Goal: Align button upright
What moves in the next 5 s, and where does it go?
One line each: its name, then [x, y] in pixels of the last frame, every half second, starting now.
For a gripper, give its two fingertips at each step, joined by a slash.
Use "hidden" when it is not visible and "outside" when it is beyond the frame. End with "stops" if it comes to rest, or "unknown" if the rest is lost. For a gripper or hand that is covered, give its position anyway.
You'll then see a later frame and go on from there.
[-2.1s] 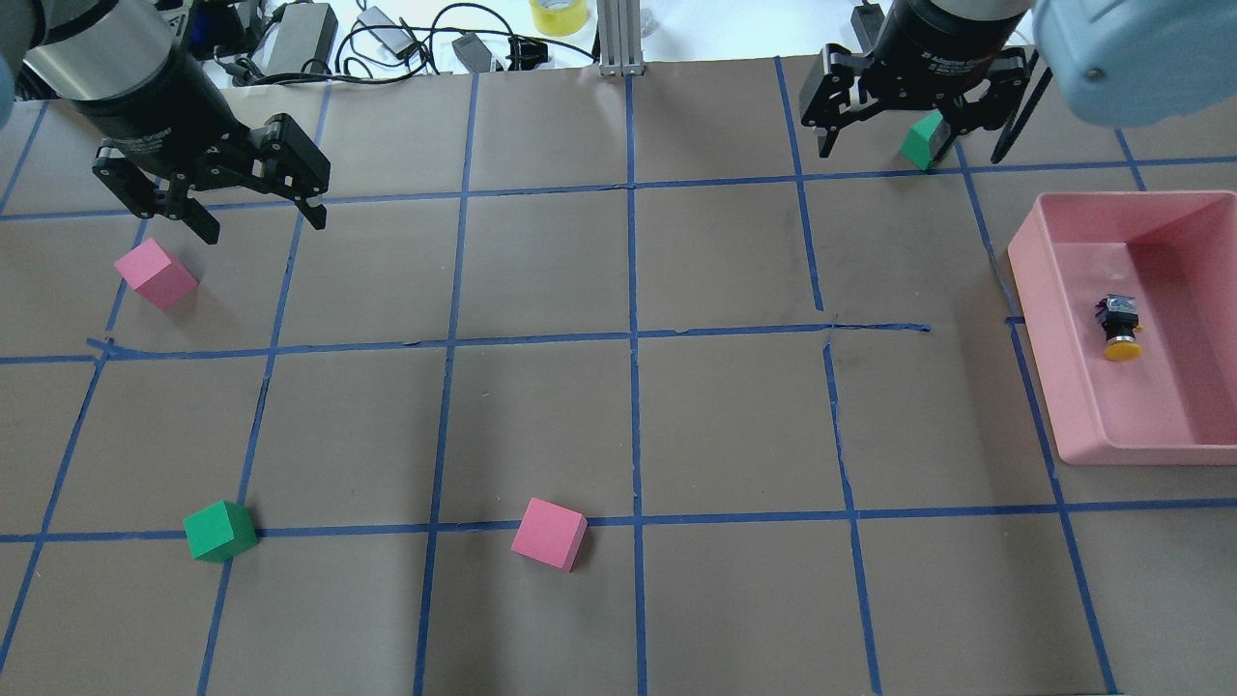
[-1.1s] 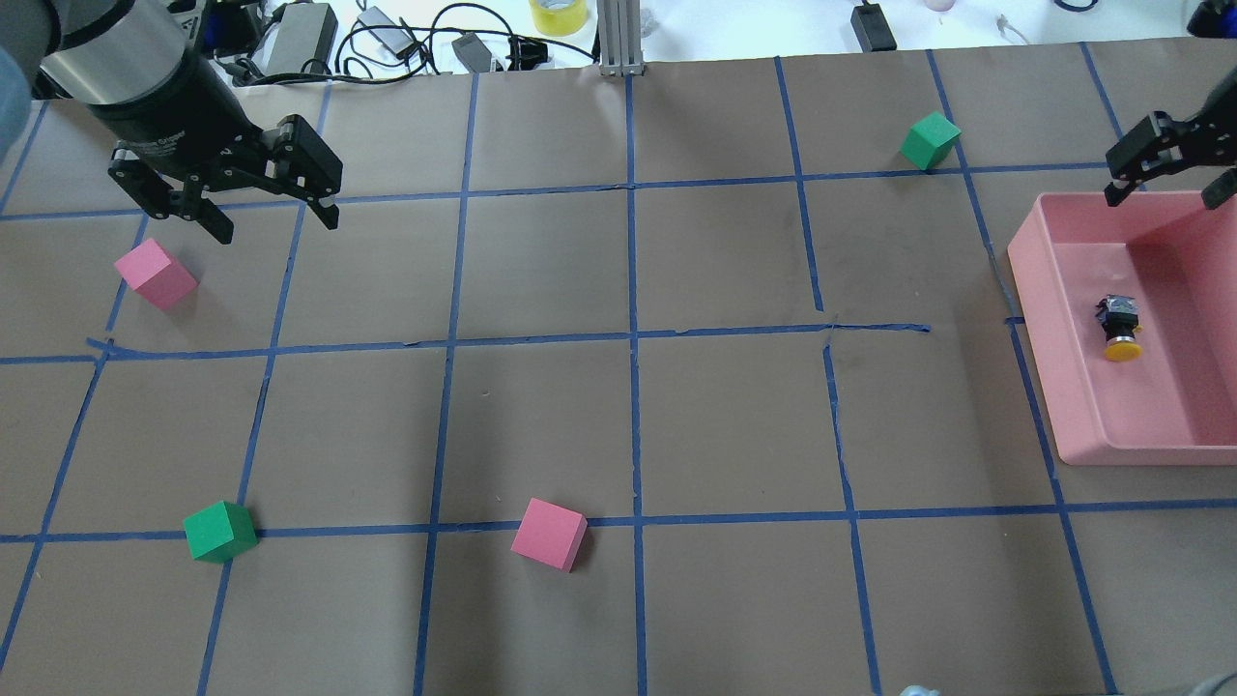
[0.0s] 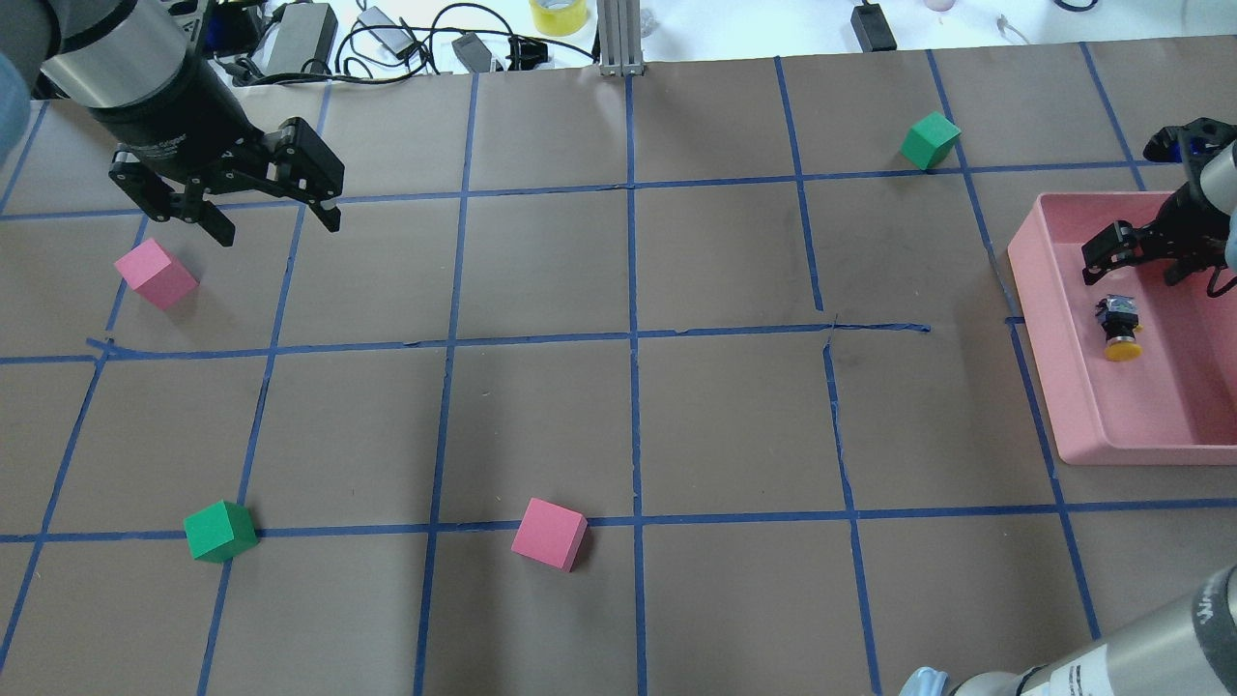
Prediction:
yellow-capped black push button: [1117, 327] [1117, 327] [1117, 327] [1117, 327] [1117, 327] [1117, 327] [1117, 327] [1119, 329] [1132, 318] [1133, 262] [1021, 231]
robot's right gripper: [1092, 276]/[1167, 277] [1083, 290]/[1155, 290] [1083, 300]/[1156, 299] [1083, 307]/[1156, 306] [1086, 306]/[1160, 304] [1086, 309]/[1157, 307] [1090, 315]/[1143, 313] [1097, 324]/[1127, 323] [1109, 310]/[1141, 309] [1143, 254]/[1178, 253] [992, 194]/[1029, 193]

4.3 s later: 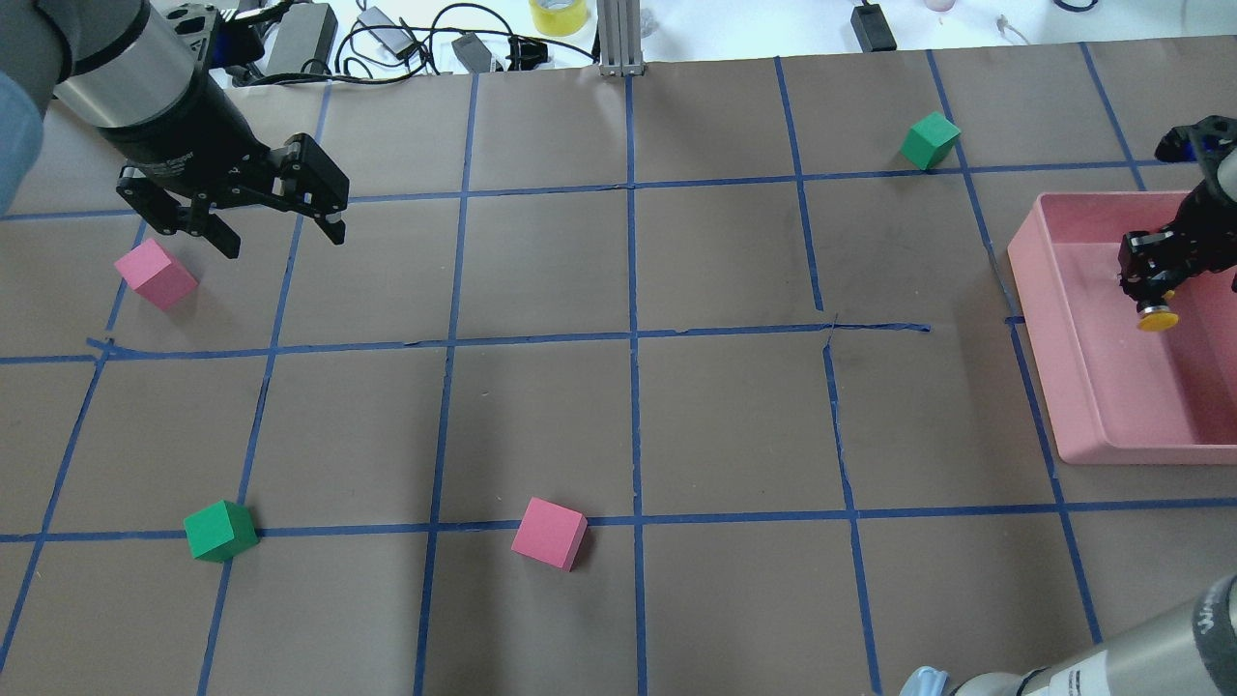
yellow-capped black push button: [1152, 296] [1113, 225] [898, 247] [664, 280] [629, 304] [622, 317] stops
robot's left gripper: [240, 250]/[338, 236] [240, 251]/[337, 238] [238, 250]/[336, 237] [239, 250]/[336, 237] [238, 250]/[336, 237] [239, 250]/[336, 236] [238, 250]/[336, 237] [240, 249]/[337, 236] [273, 255]/[366, 236] [420, 287]/[505, 269] [495, 306]/[575, 291]
robot's right gripper: [1129, 286]/[1163, 285] [1105, 212]/[1142, 210] [831, 206]/[867, 208] [649, 262]/[681, 263] [612, 289]/[641, 288] [605, 302]/[634, 300] [597, 307]/[642, 303] [598, 277]/[669, 270] [741, 216]/[826, 211] [825, 192]/[928, 189] [831, 190]/[936, 187]

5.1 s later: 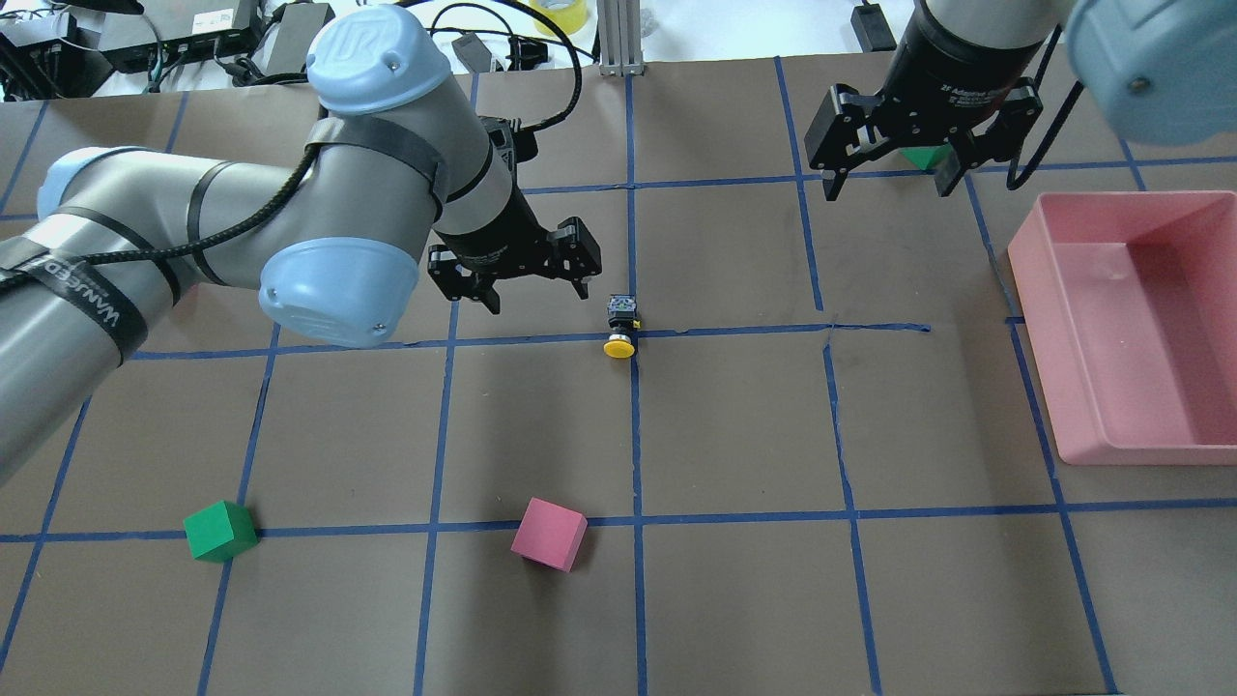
yellow-capped black push button: [620, 327] [620, 327] [620, 327] [620, 327] [620, 327] [620, 327] [620, 327] [620, 327] [620, 327] [609, 315] [595, 299]
robot's left gripper: [500, 307]/[580, 292] [532, 321]/[610, 318] [551, 346]/[626, 349] [557, 354]/[629, 356] [564, 347]/[634, 348] [571, 345]/[638, 345] [579, 345]/[643, 345] [588, 347]/[641, 348] [599, 338]/[638, 339] [598, 339]/[639, 340] [607, 332]/[630, 334]

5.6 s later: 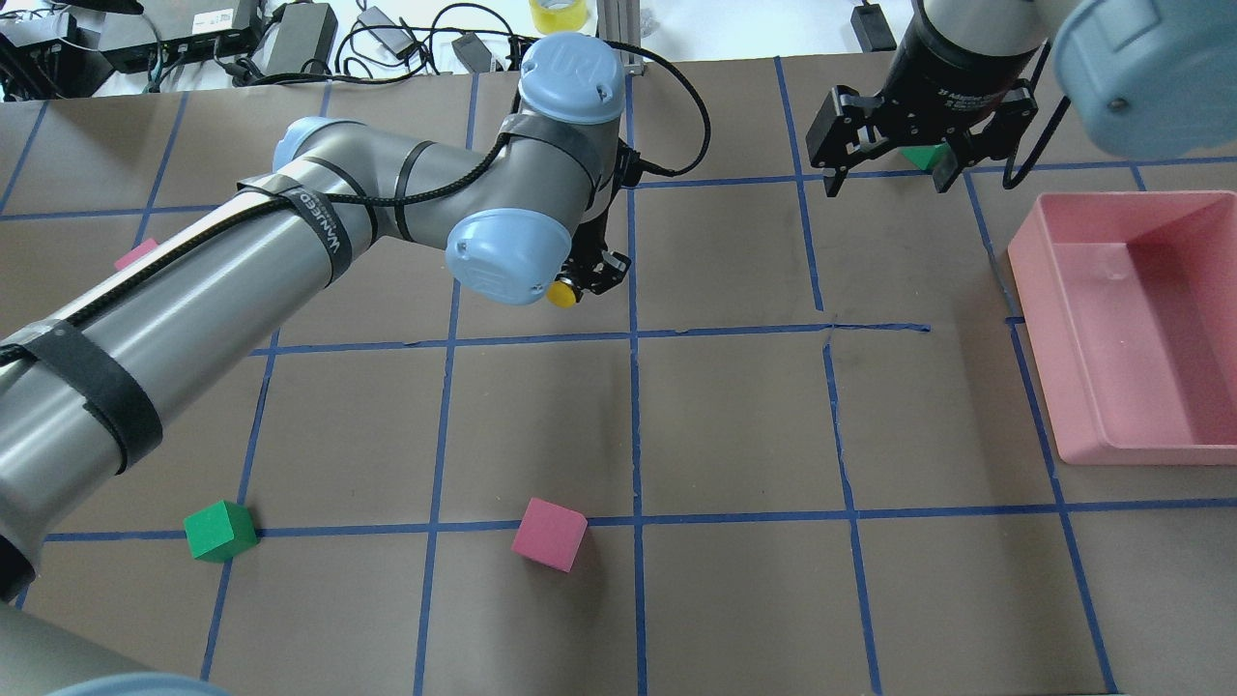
yellow-capped black push button: [576, 278] hidden [501, 288] [478, 300] [496, 299] [513, 298] [528, 302] [539, 315] [546, 322] [551, 324] [554, 328]
robot's left gripper: [551, 284]/[575, 295] [506, 269]/[523, 288] [481, 284]/[495, 306] [444, 298]/[456, 320] [446, 292]/[453, 314] [493, 293]/[498, 316] [508, 287]/[508, 310] [523, 293]/[521, 315] [529, 301]/[526, 323] [532, 304]/[529, 326] [538, 306]/[535, 328]

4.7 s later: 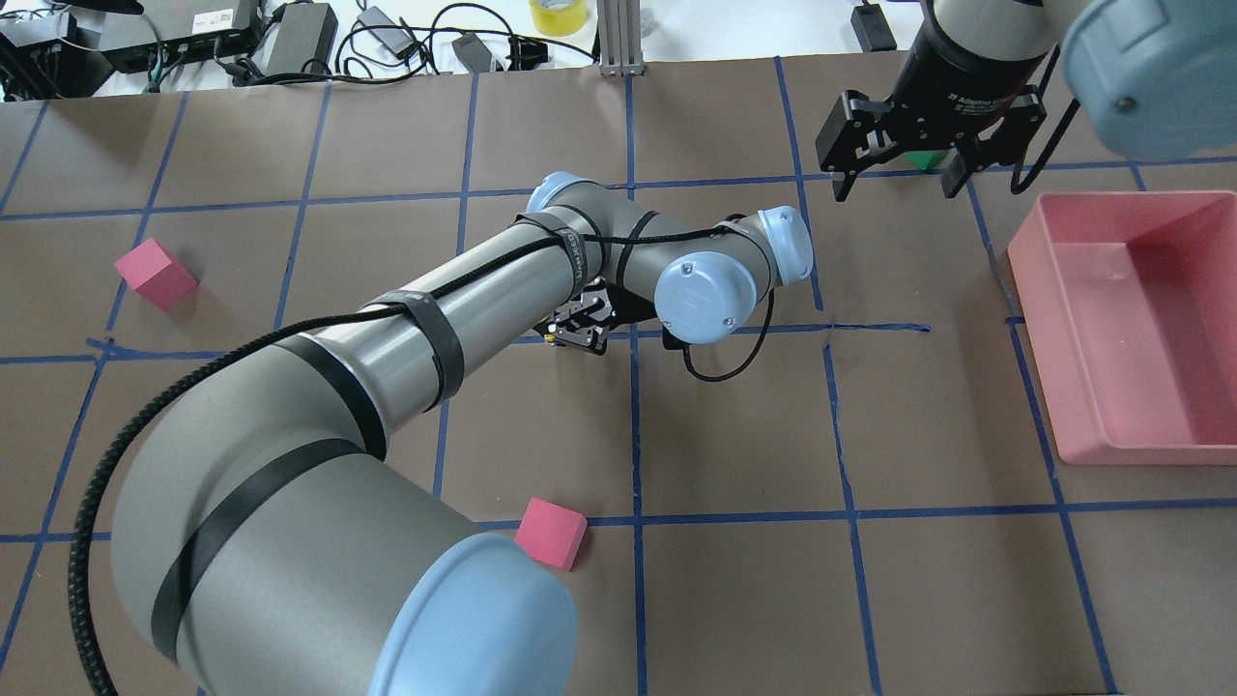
robot's left gripper: [535, 305]/[532, 327] [542, 306]/[538, 330] [552, 298]/[548, 336] [547, 275]/[543, 318] [499, 248]/[499, 295] [409, 220]/[421, 271] [342, 198]/[398, 234] [303, 156]/[398, 147] [229, 145]/[330, 123] [163, 169]/[271, 156] [193, 192]/[293, 179]

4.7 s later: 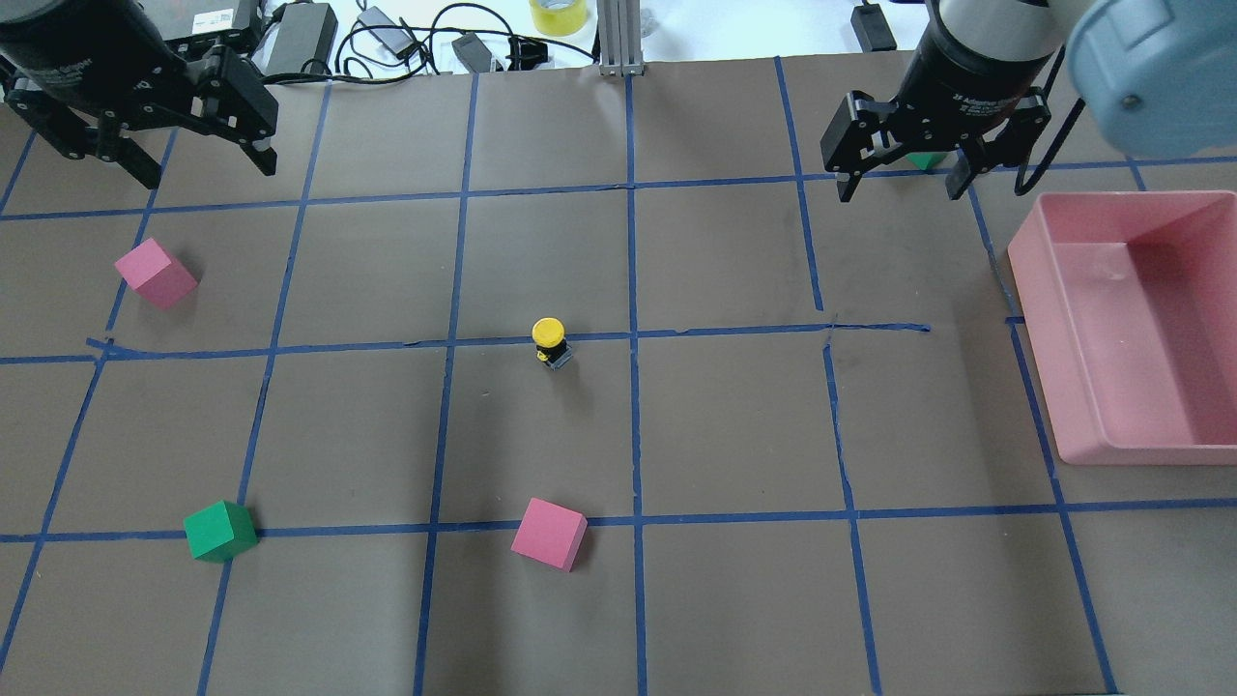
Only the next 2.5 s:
robot's left gripper: [162, 179]/[270, 167] [207, 201]/[305, 188] [203, 208]/[303, 194] [195, 211]/[296, 199] [201, 228]/[302, 215] [202, 238]/[302, 225]

